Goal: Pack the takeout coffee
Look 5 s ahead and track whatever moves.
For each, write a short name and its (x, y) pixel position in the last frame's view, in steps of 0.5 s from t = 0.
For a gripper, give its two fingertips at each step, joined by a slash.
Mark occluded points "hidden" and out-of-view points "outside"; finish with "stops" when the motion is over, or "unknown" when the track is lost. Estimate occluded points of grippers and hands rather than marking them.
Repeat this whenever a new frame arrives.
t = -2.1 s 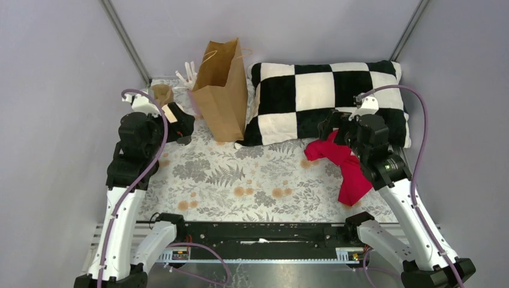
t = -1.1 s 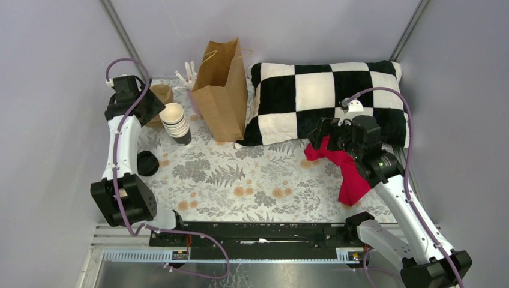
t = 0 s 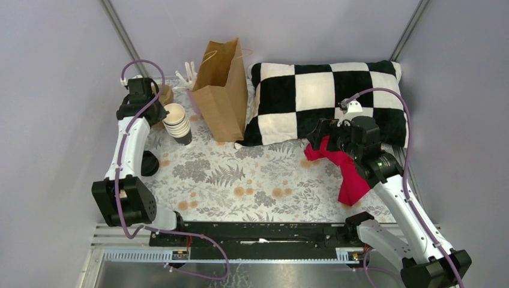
black paper coffee cup: (176, 120) (173, 112) (168, 108) (227, 174) (273, 181) (273, 174) (270, 177) stops
robot's left gripper: (161, 117)/(161, 117) (157, 109)/(157, 109) (152, 108)/(152, 108) (214, 171)/(214, 171) (263, 176)/(263, 176) (260, 168)/(260, 168) (239, 167)/(260, 169) (147, 154)/(163, 137) (141, 155)/(151, 146) (149, 153)/(154, 149) (148, 153)/(152, 150)
robot's right gripper: (308, 136)/(330, 134) (308, 136)/(330, 134) (307, 136)/(329, 134) (302, 139)/(323, 137) (303, 139)/(324, 137) (303, 142)/(323, 139) (303, 142)/(323, 139) (301, 144)/(321, 141) (294, 150)/(314, 147) stops

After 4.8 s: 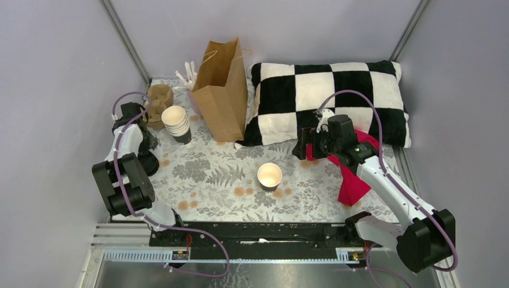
black plastic cup lid: (147, 162) (147, 162) (147, 162) (147, 162) (147, 162) (147, 161) (141, 146) (201, 129) (245, 144) (249, 142) (248, 139)
robot's left gripper: (147, 153)/(152, 149) (148, 154)/(152, 151) (149, 154)/(152, 151) (151, 153)/(151, 152) (150, 151)/(150, 151) (148, 149)/(148, 149) (144, 135)/(144, 135) (197, 122)/(197, 122) (242, 140)/(242, 140) (244, 136)/(244, 136) (244, 133)/(244, 133)
robot's right gripper: (293, 152)/(312, 149) (292, 152)/(312, 149) (292, 152)/(312, 149) (292, 152)/(312, 149) (292, 152)/(312, 149) (292, 152)/(312, 149) (292, 153)/(311, 149) (284, 155)/(301, 150) (257, 147)/(264, 141) (246, 147)/(254, 145) (248, 140)/(258, 140)

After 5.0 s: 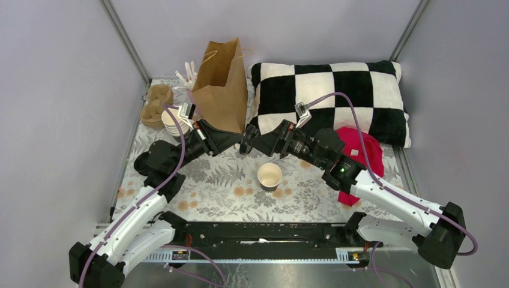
black plastic cup lid: (248, 139) (248, 140) (246, 140) (249, 141) (257, 147) (268, 159) (272, 172) (272, 176) stops
robot's left gripper: (244, 134)/(244, 134) (244, 134)/(244, 134) (243, 134)/(243, 134) (242, 134)/(242, 134) (237, 138)/(241, 135) (215, 156)/(232, 153) (213, 164)/(232, 161) (209, 163)/(228, 161) stops
robot's right gripper: (248, 140)/(258, 140) (244, 141)/(254, 141) (243, 139)/(252, 139) (244, 138)/(252, 139) (247, 141)/(257, 141) (264, 159)/(283, 151) (266, 178)/(283, 165) (262, 180)/(278, 166) stops

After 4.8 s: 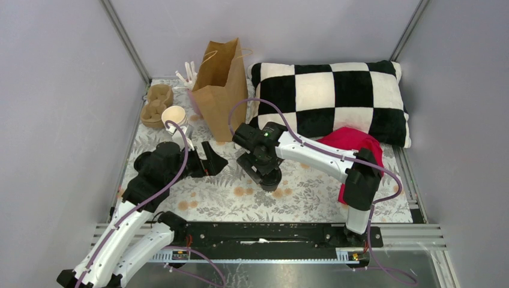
robot's left gripper: (208, 162)/(227, 161) (208, 162)/(227, 161) (209, 163)/(228, 161) (235, 175)/(249, 171) (253, 175)/(264, 171) (254, 174)/(263, 170) (255, 174)/(262, 170) (251, 176)/(263, 170) (251, 174)/(263, 168) (247, 176)/(261, 169) (248, 184)/(258, 179)
robot's right gripper: (260, 181)/(277, 165) (261, 180)/(278, 164) (261, 176)/(279, 160) (278, 171)/(295, 166) (275, 165)/(283, 165) (274, 165)/(281, 167) (273, 167)/(279, 169) (273, 167)/(281, 171) (271, 168)/(278, 172) (272, 167)/(280, 172) (275, 177)/(280, 182)

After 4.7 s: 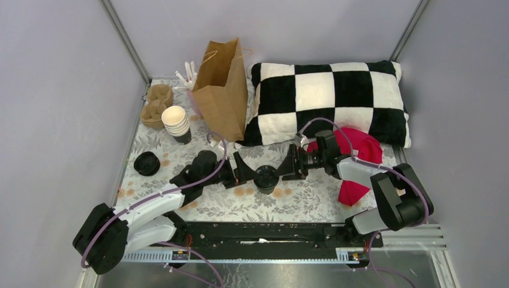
black paper coffee cup: (266, 181) (266, 181) (266, 181) (266, 180) (266, 178) (267, 175) stops
black plastic cup lid: (266, 177) (266, 177) (266, 177) (266, 176) (266, 174) (267, 171) stops
robot's right gripper: (274, 174)/(282, 178) (274, 176)/(281, 181) (275, 178)/(278, 183) (269, 169)/(275, 173) (270, 179)/(276, 184) (268, 185)/(276, 190) (271, 169)/(281, 173) (271, 165)/(282, 168) (270, 160)/(277, 165) (273, 162)/(276, 169) (272, 164)/(278, 170)

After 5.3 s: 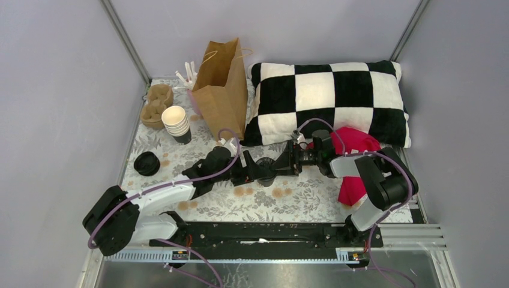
black paper coffee cup: (266, 173) (264, 173) (264, 173) (261, 171) (255, 166) (249, 161) (244, 157) stops
black plastic cup lid: (266, 169) (264, 170) (264, 170) (261, 169) (255, 163) (249, 158) (243, 153) stops
robot's left gripper: (254, 179)/(266, 174) (253, 181)/(261, 177) (253, 182)/(262, 178) (249, 180)/(262, 176) (239, 179)/(256, 174) (235, 169)/(251, 162) (223, 157)/(235, 149) (227, 153)/(234, 147) (226, 155)/(232, 150) (223, 158)/(236, 149) (205, 155)/(222, 148)
robot's right gripper: (270, 168)/(275, 173) (269, 169)/(274, 175) (267, 179)/(270, 182) (261, 165)/(268, 169) (259, 164)/(266, 167) (252, 153)/(260, 157) (250, 153)/(260, 157) (249, 152)/(254, 156) (249, 152)/(254, 155) (248, 151)/(260, 156) (239, 155)/(258, 147)

